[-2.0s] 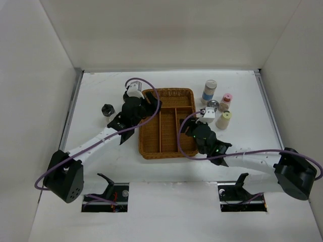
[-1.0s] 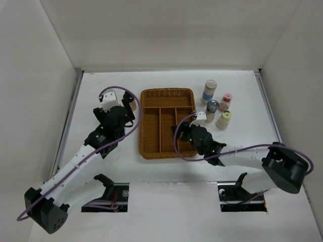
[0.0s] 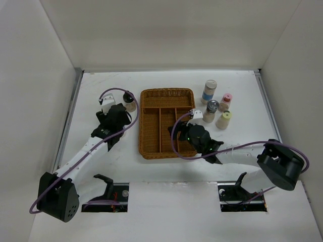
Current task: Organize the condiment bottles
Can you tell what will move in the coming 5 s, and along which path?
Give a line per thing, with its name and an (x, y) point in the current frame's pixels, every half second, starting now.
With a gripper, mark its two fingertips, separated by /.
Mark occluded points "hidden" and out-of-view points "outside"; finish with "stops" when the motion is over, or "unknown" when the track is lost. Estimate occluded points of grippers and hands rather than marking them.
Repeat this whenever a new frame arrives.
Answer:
tall blue-label shaker with silver lid: (121, 126) (126, 113) (135, 102) (148, 97) (153, 95) stops
black-capped jar of brown spice: (130, 101) (130, 101) hidden (130, 101) (130, 101) hidden hidden hidden hidden hidden (158, 75)
robot's left gripper: (109, 121)/(122, 116) (112, 112)/(125, 108) (136, 88)/(149, 86) (147, 85)/(158, 84) (145, 88)/(159, 86) (133, 82)/(149, 78) (125, 98)/(139, 94) (124, 97)/(137, 94) (123, 98)/(134, 96) (120, 94)/(132, 91) (144, 71)/(158, 70)
robot's right gripper: (168, 128)/(180, 126) (169, 127)/(181, 125) (175, 125)/(176, 125) (173, 126)/(178, 125) (171, 126)/(180, 125) (172, 125)/(181, 124) (173, 124)/(182, 123) (172, 125)/(182, 124) (172, 125)/(182, 124) (172, 125)/(182, 124) (183, 122)/(186, 122)

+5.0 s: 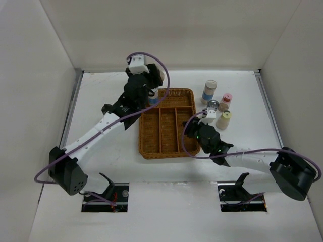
black-capped jar of brown spice: (158, 75) hidden hidden hidden hidden (168, 97) stops
tall blue-label shaker with silver lid: (209, 91) (209, 91) (209, 91) (209, 91) (209, 91) (209, 91) (209, 91) (209, 91) (207, 91) (198, 89) (188, 88)
robot's left gripper: (144, 71)/(158, 70) (164, 87)/(176, 88) (162, 93)/(173, 94) (162, 93)/(174, 94) (164, 86)/(179, 87) (150, 96)/(156, 96) (134, 112)/(141, 111) (126, 117)/(132, 115) stops
robot's right gripper: (183, 122)/(186, 122) (188, 119)/(194, 120) (187, 119)/(195, 120) (187, 118)/(196, 120) (190, 118)/(194, 119) (188, 119)/(190, 120) (184, 101)/(191, 102) (207, 75)/(222, 79) (203, 84)/(217, 86) (207, 85)/(218, 87) (189, 77)/(201, 76)

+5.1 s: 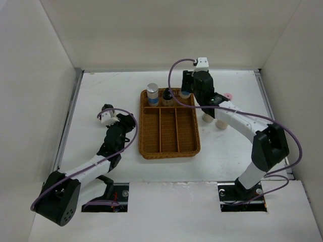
tall blue-label shaker with silver lid: (186, 88) (184, 91) (183, 94) stops
robot's left gripper: (125, 116)/(131, 114) (124, 116)/(131, 113) (124, 116)/(130, 113) (120, 118)/(129, 113) (109, 110)/(122, 101) (103, 111)/(117, 103) (101, 114)/(114, 107) (100, 113)/(112, 106) (101, 112)/(112, 106) (102, 110)/(113, 104) (131, 99)/(144, 96)
robot's right gripper: (184, 80)/(195, 79) (179, 89)/(190, 88) (177, 89)/(191, 88) (184, 94)/(194, 94) (178, 119)/(189, 119) (173, 120)/(185, 119) (172, 123)/(184, 122) stops

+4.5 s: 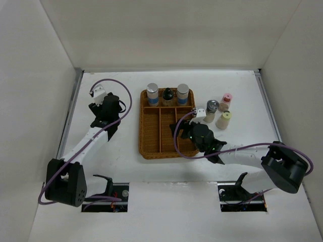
grinder with clear gray lid: (210, 111) (210, 111) (210, 111) (210, 111) (210, 111) (210, 111) (210, 111) (210, 111) (210, 110) (189, 104) (169, 114)
robot's left gripper: (101, 110)/(112, 104) (130, 99)/(142, 96) (144, 106)/(156, 105) (146, 110)/(158, 109) (143, 108)/(160, 106) (134, 112)/(144, 110) (125, 121)/(132, 118) (125, 121)/(132, 118) (126, 123)/(133, 119) stops
robot's right gripper: (170, 125)/(182, 123) (171, 123)/(183, 122) (173, 121)/(185, 120) (174, 121)/(186, 120) (177, 120)/(186, 119) (189, 115)/(191, 115) (206, 93)/(222, 98) (205, 102)/(221, 104) (206, 104)/(218, 105) (187, 96)/(201, 95) (162, 108)/(173, 105)

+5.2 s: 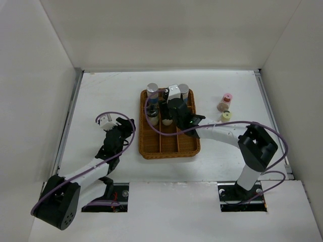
yellow-capped bottle: (224, 120) hidden hidden hidden hidden (193, 107) (184, 114) stops
pink-capped bottle: (225, 102) hidden hidden (225, 102) (225, 102) (225, 102) (225, 102) (225, 102) hidden (224, 102) (216, 108)
robot's right gripper: (161, 109)/(173, 105) (160, 106)/(175, 102) (210, 97)/(214, 98) (222, 107)/(236, 113) (223, 112)/(231, 116) (201, 103)/(210, 104) (182, 106)/(191, 106) (179, 107)/(192, 107) (220, 87)/(234, 93) (222, 94)/(232, 98) (215, 102)/(224, 104)

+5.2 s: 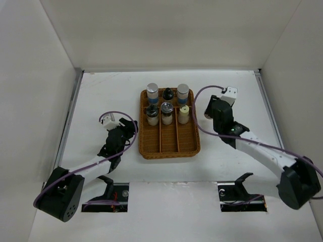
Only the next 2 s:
pink-capped bottle: (212, 110) (199, 120) (185, 131) stops
robot's left gripper: (128, 125)/(135, 121) (127, 126)/(136, 121) (124, 127)/(137, 119) (122, 126)/(137, 117) (121, 129)/(136, 120)
robot's right gripper: (211, 103)/(220, 105) (187, 121)/(197, 120) (181, 125)/(191, 124) (181, 121)/(198, 119) (195, 114)/(212, 116)

